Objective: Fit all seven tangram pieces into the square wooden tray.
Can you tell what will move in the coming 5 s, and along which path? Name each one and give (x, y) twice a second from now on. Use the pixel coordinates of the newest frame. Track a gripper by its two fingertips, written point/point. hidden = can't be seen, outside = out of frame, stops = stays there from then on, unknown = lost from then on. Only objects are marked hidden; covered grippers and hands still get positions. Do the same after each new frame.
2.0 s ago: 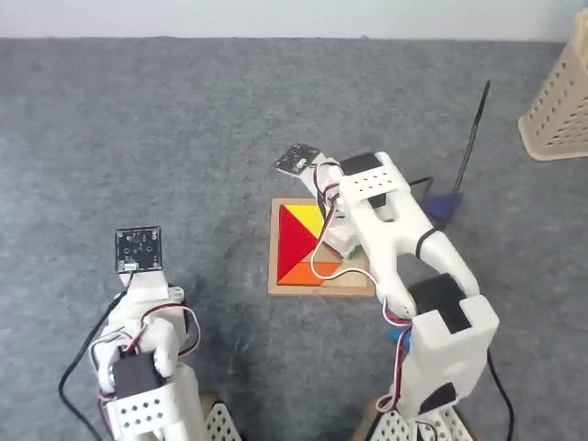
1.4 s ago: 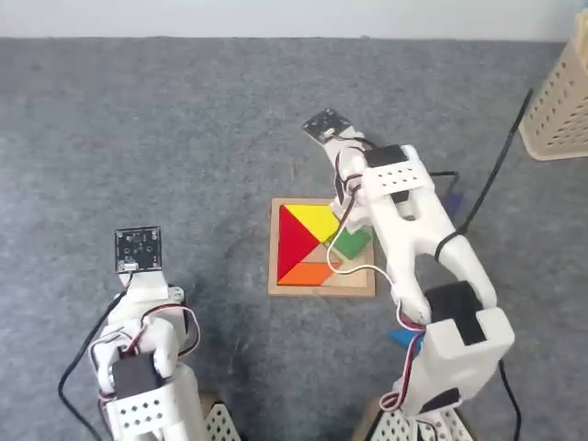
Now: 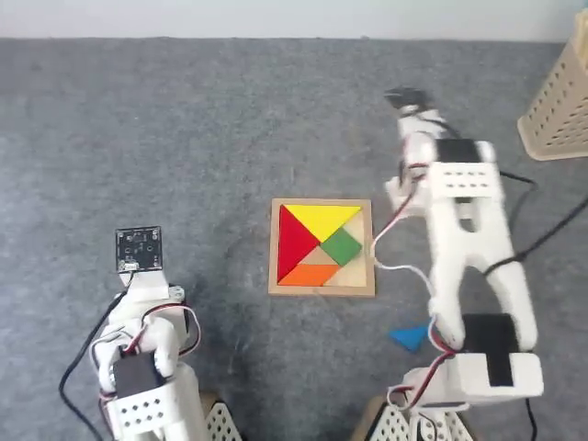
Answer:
purple triangle: hidden hidden (428, 206) (435, 206) (433, 208) (423, 241) (415, 267) (414, 266) stops
right gripper: (418, 208)/(436, 200) (433, 266)/(450, 253) (419, 204)/(445, 204) (433, 187)/(457, 198) (430, 198)/(454, 205) (420, 231)/(448, 231) (411, 256)/(441, 253) (405, 260)/(436, 256) (400, 263)/(432, 258) (401, 261)/(431, 259) (396, 270)/(425, 266)

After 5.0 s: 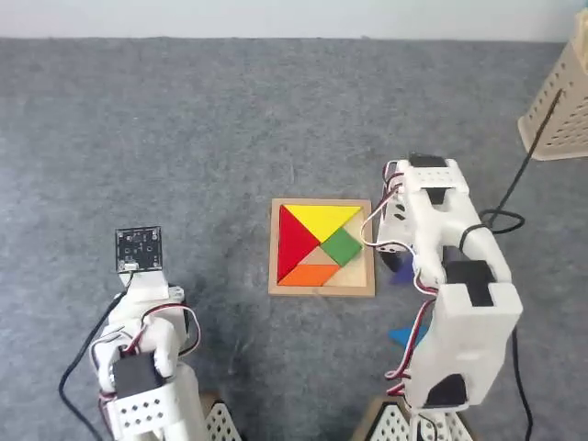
purple triangle: (411, 269) (405, 252) (396, 245) (379, 255) (354, 262) (343, 267) (341, 277) hidden hidden (345, 275) (348, 274)
right gripper: (396, 271)/(425, 267) (390, 252)/(419, 249) (382, 241)/(411, 239) (365, 251)/(394, 247) (338, 261)/(368, 255) (330, 259)/(361, 252) (349, 235)/(378, 230) (347, 257)/(369, 251) (338, 291)/(351, 283) (344, 283)/(356, 276) (353, 277)/(363, 271)

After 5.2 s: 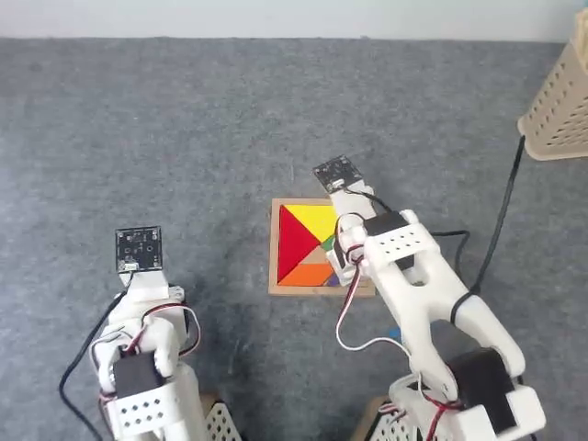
small blue triangle: (410, 337) (410, 337) (410, 337) (411, 339) hidden (432, 312) (432, 311) hidden hidden (439, 310) (441, 312)
right gripper: (357, 276)/(367, 270) (353, 276)/(363, 270) (364, 270)/(376, 264) (392, 320)/(408, 305) (408, 347)/(427, 327) (424, 319)/(442, 303) (435, 289)/(451, 275) (432, 296)/(451, 282) (431, 309)/(451, 295) (441, 270)/(460, 259) (431, 308)/(453, 295)

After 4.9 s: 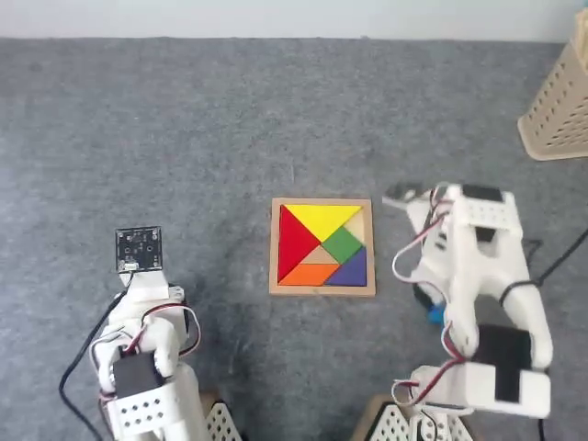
small blue triangle: (440, 311) (442, 312) (445, 313) (447, 314) hidden hidden (441, 265) (440, 265) (439, 264) (423, 230) (390, 210)
right gripper: (430, 309)/(452, 295) (433, 307)/(455, 294) (437, 305)/(457, 292) (440, 309)/(460, 297) (444, 323)/(465, 312) (451, 284)/(471, 275) (437, 252)/(458, 244) (428, 266)/(452, 261) (426, 265)/(450, 264) (414, 234)/(435, 232) (383, 215)/(403, 211)

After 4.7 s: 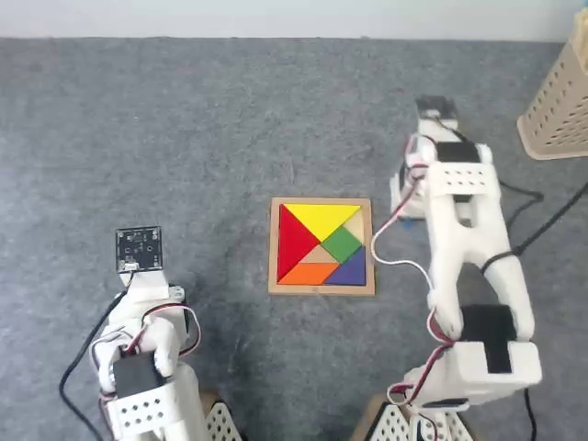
small blue triangle: (413, 212) (375, 209) (372, 218) (368, 226) (362, 229) (359, 228) stops
right gripper: (408, 214)/(427, 212) (367, 215)/(387, 209) (365, 226)/(384, 221) (362, 234)/(382, 230) (354, 236)/(372, 231) (346, 239)/(370, 232) (338, 231)/(365, 223) (336, 223)/(363, 216) (363, 229)/(382, 223) (415, 274)/(429, 270) (451, 304)/(462, 302)

